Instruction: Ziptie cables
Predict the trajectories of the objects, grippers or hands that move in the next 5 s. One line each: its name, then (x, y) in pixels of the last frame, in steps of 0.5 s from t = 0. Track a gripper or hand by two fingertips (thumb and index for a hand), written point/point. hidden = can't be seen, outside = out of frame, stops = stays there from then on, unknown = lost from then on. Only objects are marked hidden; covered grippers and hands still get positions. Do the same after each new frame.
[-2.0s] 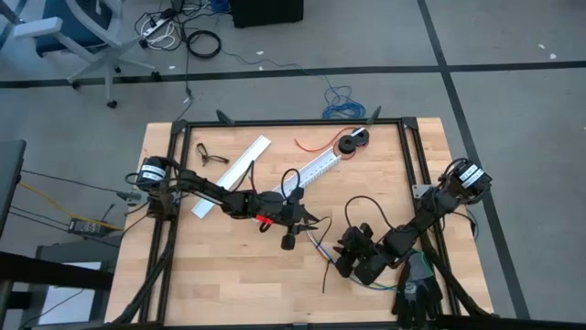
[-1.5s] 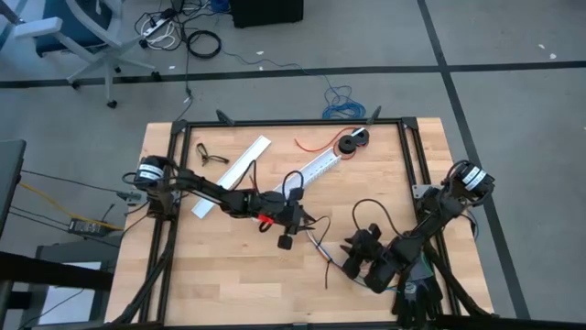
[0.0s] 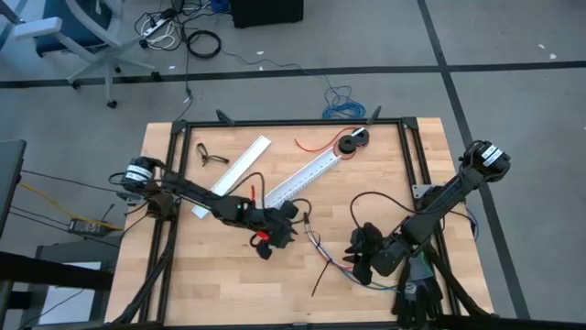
zip-tied multicolored cable bundle: (337, 263) (337, 263) (338, 263) (340, 260) (343, 243) (342, 224) (339, 212) (338, 208) stops
robot's left gripper: (298, 232)/(294, 238) (307, 230)/(303, 236) (317, 229)/(312, 234) (315, 226)/(312, 230) (307, 210)/(306, 211) (305, 201)/(305, 202) (307, 197)/(307, 198) (308, 195)/(308, 196) (308, 192)/(308, 192) (308, 192)/(308, 192) (313, 199)/(313, 200)
robot's right gripper: (344, 259)/(345, 253) (345, 258)/(347, 252) (346, 259)/(347, 253) (346, 258)/(347, 252) (345, 241)/(347, 234) (338, 226)/(339, 219) (339, 217)/(340, 210) (337, 209)/(338, 202) (337, 206)/(337, 199) (342, 208)/(343, 202) (341, 208)/(342, 202)

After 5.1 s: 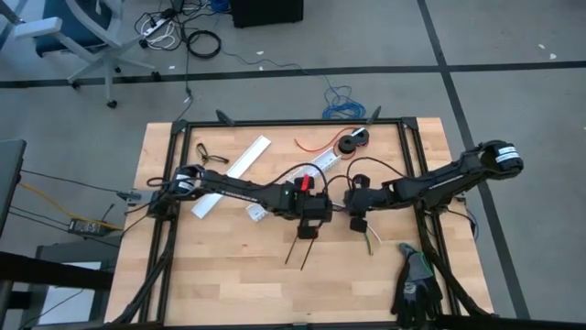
zip-tied multicolored cable bundle: (335, 207) (335, 207) (335, 207) (336, 207) (336, 205) (336, 204) (337, 203) (335, 199) (331, 194) (328, 189) (327, 190)
robot's left gripper: (314, 203)/(315, 205) (311, 200)/(311, 208) (305, 190)/(304, 198) (298, 190)/(297, 197) (298, 198)/(298, 199) (296, 201)/(296, 202) (299, 199)/(299, 200) (300, 193)/(301, 194) (299, 188)/(300, 190) (288, 183)/(288, 185) (286, 183)/(286, 185)

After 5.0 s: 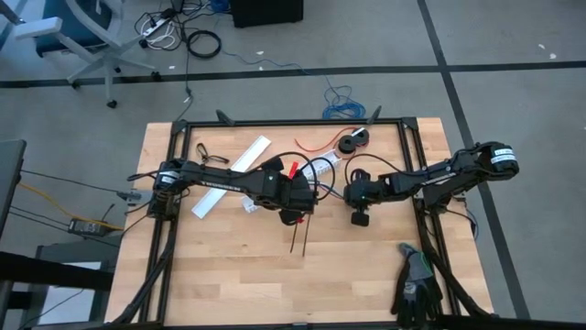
zip-tied multicolored cable bundle: (327, 190) (324, 189) (309, 174) (304, 175) (299, 176) (297, 177) stops
robot's left gripper: (286, 183)/(286, 185) (278, 189)/(279, 190) (278, 194)/(278, 195) (270, 194)/(271, 195) (265, 198)/(266, 199) (266, 198)/(266, 199) (265, 200)/(267, 202) (263, 200)/(264, 202) (263, 198)/(265, 202) (261, 197)/(265, 203) (255, 192)/(258, 198)
robot's right gripper: (346, 202)/(346, 201) (346, 196)/(346, 196) (338, 168)/(338, 168) (340, 158)/(340, 158) (333, 161)/(332, 161) (333, 162)/(333, 161) (332, 164)/(332, 163) (332, 166)/(332, 162) (332, 166)/(332, 162) (331, 162)/(331, 158) (332, 167)/(332, 163)

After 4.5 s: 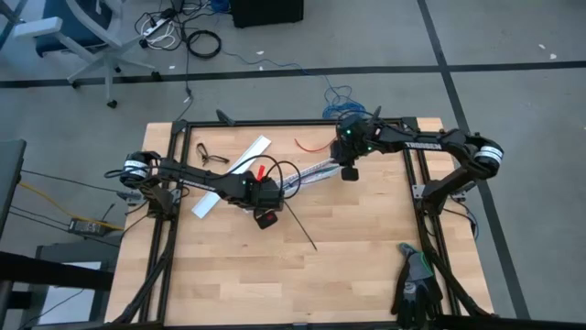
flat white duct cover: (232, 177) (232, 177) (232, 177) (232, 177) (232, 177) (232, 177) (232, 177) (239, 173) (251, 169) (257, 174) (258, 177)
robot's left gripper: (261, 197)/(265, 203) (255, 192)/(258, 198) (255, 192)/(259, 198) (246, 199)/(251, 204) (238, 189)/(243, 194) (230, 185)/(234, 189) (227, 184)/(232, 187) (235, 185)/(236, 186) (247, 175)/(247, 175) (261, 179)/(261, 179) (262, 187)/(262, 187)
robot's right gripper: (331, 162)/(331, 158) (332, 167)/(332, 163) (343, 172)/(344, 169) (351, 191)/(351, 191) (356, 211)/(356, 210) (351, 214)/(351, 213) (347, 210)/(347, 210) (347, 208)/(347, 208) (346, 204)/(346, 204) (346, 196)/(346, 196) (346, 190)/(346, 189)

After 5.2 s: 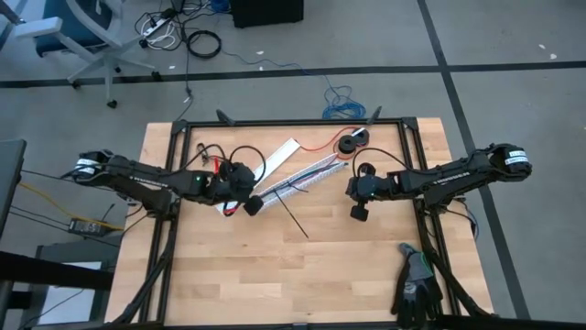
flat white duct cover: (257, 177) (257, 177) (257, 177) (257, 177) (257, 177) (259, 176) (260, 174) (262, 173) (270, 171) (273, 168) (267, 164)
robot's left gripper: (257, 183)/(257, 183) (254, 174)/(254, 174) (251, 173)/(251, 173) (255, 171)/(256, 173) (255, 166)/(259, 171) (258, 166)/(262, 170) (259, 168)/(261, 171) (263, 166)/(263, 166) (267, 160)/(267, 160) (278, 167)/(278, 167) (280, 179)/(280, 179)
robot's right gripper: (346, 193)/(346, 193) (346, 193)/(346, 193) (342, 192)/(342, 191) (342, 188)/(342, 188) (338, 186)/(338, 186) stops

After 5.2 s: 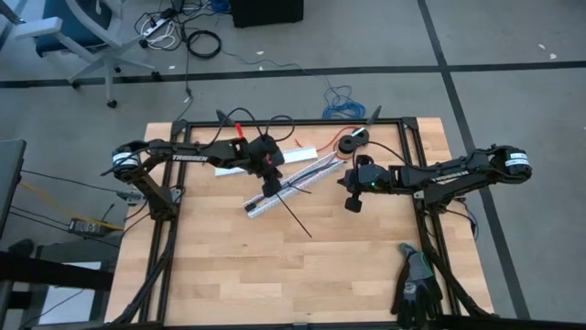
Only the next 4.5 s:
hand on the left: outside outside outside (83, 85)/(80, 93) (68, 100)/(64, 107) (42, 53)/(37, 56) (20, 3)/(13, 2) outside outside outside
hand on the right: outside outside outside outside (94, 35)/(102, 37) (102, 28)/(109, 30) (109, 22)/(117, 24) outside outside outside
robot's left gripper: (281, 176)/(282, 176) (272, 163)/(273, 164) (264, 168)/(265, 170) (262, 164)/(264, 169) (262, 169)/(263, 169) (264, 165)/(264, 165) (267, 166)/(267, 166) (273, 164)/(273, 164) (270, 166)/(270, 166) (269, 170)/(269, 170)
robot's right gripper: (337, 182)/(338, 182) (338, 182)/(338, 182) (338, 182)/(338, 182) (338, 182)/(338, 182) (338, 182)/(338, 182) (338, 182)/(338, 182) (337, 179)/(337, 178) (339, 175)/(339, 175) (344, 181)/(344, 181) (336, 166)/(336, 166)

